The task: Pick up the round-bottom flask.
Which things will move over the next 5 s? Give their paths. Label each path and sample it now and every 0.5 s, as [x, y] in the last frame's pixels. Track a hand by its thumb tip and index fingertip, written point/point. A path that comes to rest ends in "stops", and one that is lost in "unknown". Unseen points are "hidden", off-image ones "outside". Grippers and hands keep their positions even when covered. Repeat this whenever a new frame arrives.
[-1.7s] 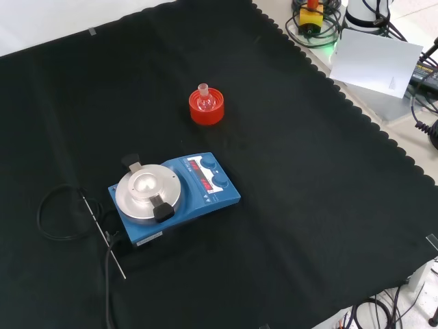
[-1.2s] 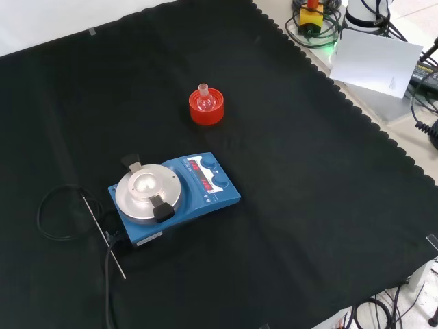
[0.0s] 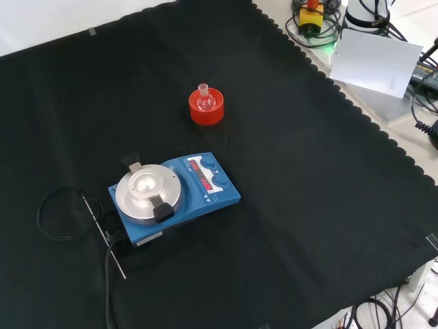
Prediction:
white five-fingered robot hand: outside outside [216, 47]/[170, 35] [213, 59]/[175, 49] [210, 71]/[180, 63] [214, 80]/[183, 75] [217, 86]/[183, 82] [216, 88]/[181, 83] [215, 91]/[183, 86] stops

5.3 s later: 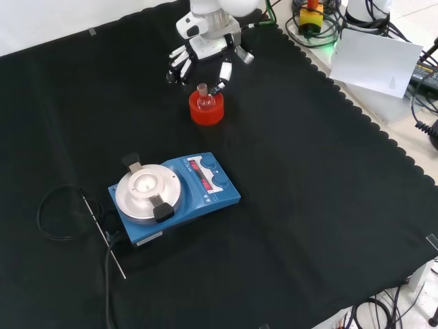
white five-fingered robot hand: [211, 93]/[184, 89] [208, 93]/[185, 90] [209, 94]/[187, 91] [209, 94]/[189, 91] [207, 95]/[190, 92] [210, 98]/[181, 92] [208, 101]/[178, 95] [206, 103]/[181, 97] [206, 103]/[182, 98] [205, 103]/[186, 97] [204, 102]/[190, 96]

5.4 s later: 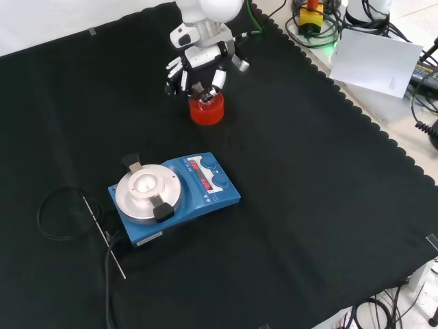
glass round-bottom flask: [204, 98] [204, 98] [204, 98] [204, 98] [204, 98] [204, 98] [204, 98] [205, 97] [206, 96] [205, 93] [203, 88]
white five-fingered robot hand: [203, 101]/[193, 95] [200, 90]/[181, 84] [197, 80]/[169, 73] [201, 82]/[174, 76] [204, 84]/[179, 78] [206, 85]/[183, 82] [206, 87]/[188, 85] [207, 89]/[192, 88] [207, 88]/[193, 86] [206, 85]/[193, 83] [205, 82]/[192, 79]

